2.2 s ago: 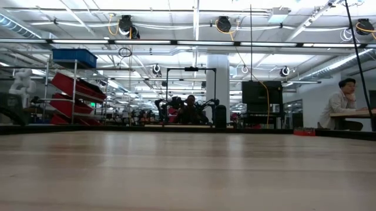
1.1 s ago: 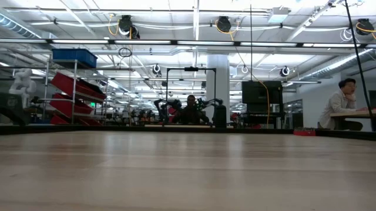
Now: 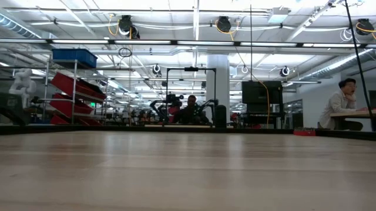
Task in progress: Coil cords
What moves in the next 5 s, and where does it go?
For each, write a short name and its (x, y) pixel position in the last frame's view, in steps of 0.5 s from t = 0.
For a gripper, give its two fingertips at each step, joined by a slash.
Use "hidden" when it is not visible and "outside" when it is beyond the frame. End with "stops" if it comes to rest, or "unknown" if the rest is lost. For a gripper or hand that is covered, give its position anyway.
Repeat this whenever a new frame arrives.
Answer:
spool of blue cord: hidden hidden hidden (229, 34) (211, 94) (206, 126) (207, 133) stops
right gripper: outside outside outside (237, 22)/(233, 30) (220, 87)/(214, 89) (216, 120)/(207, 120) (214, 124)/(203, 124) outside outside outside outside

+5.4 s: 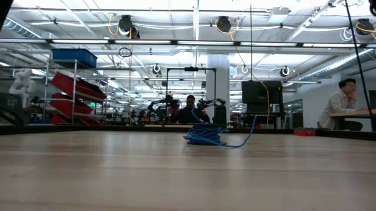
left gripper: outside outside outside outside outside outside (131, 15)/(130, 18) (125, 31)/(124, 33) (119, 47)/(118, 49) (109, 43)/(108, 45) (99, 33)/(98, 36)
right gripper: outside outside outside outside outside outside (302, 16)/(302, 20) (294, 31)/(295, 35) (287, 46)/(287, 49) (285, 52)/(286, 55) (286, 56)/(286, 59)

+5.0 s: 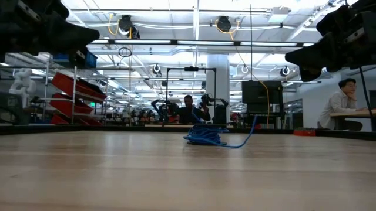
left gripper: (99, 33)/(98, 36) (92, 40)/(90, 42) (90, 44)/(89, 46) (90, 44)/(89, 46) (90, 43)/(89, 45) (91, 41)/(89, 44) (92, 44)/(91, 46) stops
right gripper: (286, 56)/(286, 59) (286, 52)/(286, 55) (291, 47)/(291, 50) (298, 49)/(299, 52) (301, 47)/(301, 50) stops

